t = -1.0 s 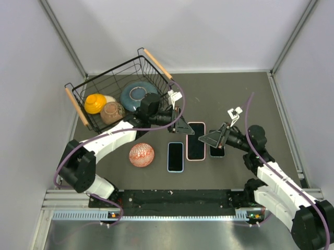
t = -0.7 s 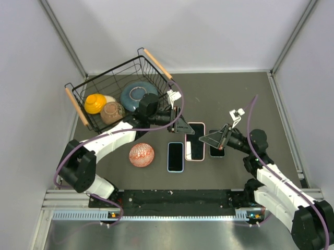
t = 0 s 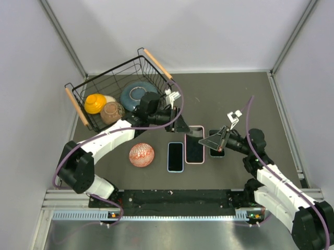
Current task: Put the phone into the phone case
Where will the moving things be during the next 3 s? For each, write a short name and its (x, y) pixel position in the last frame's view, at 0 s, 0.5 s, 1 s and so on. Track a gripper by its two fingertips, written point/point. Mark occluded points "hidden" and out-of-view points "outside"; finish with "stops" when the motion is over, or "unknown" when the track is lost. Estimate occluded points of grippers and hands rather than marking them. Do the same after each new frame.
robot's left gripper: (189, 131)/(192, 131) (166, 119)/(180, 122) (152, 122)/(168, 127) (150, 123)/(166, 129) (149, 124)/(165, 129) (150, 121)/(165, 129) (151, 119)/(164, 129)
robot's right gripper: (200, 140)/(200, 140) (201, 141)/(201, 141) (199, 140)/(200, 140) (199, 137)/(201, 137) (202, 139)/(204, 140) (203, 127)/(216, 130) (219, 131)/(233, 130)

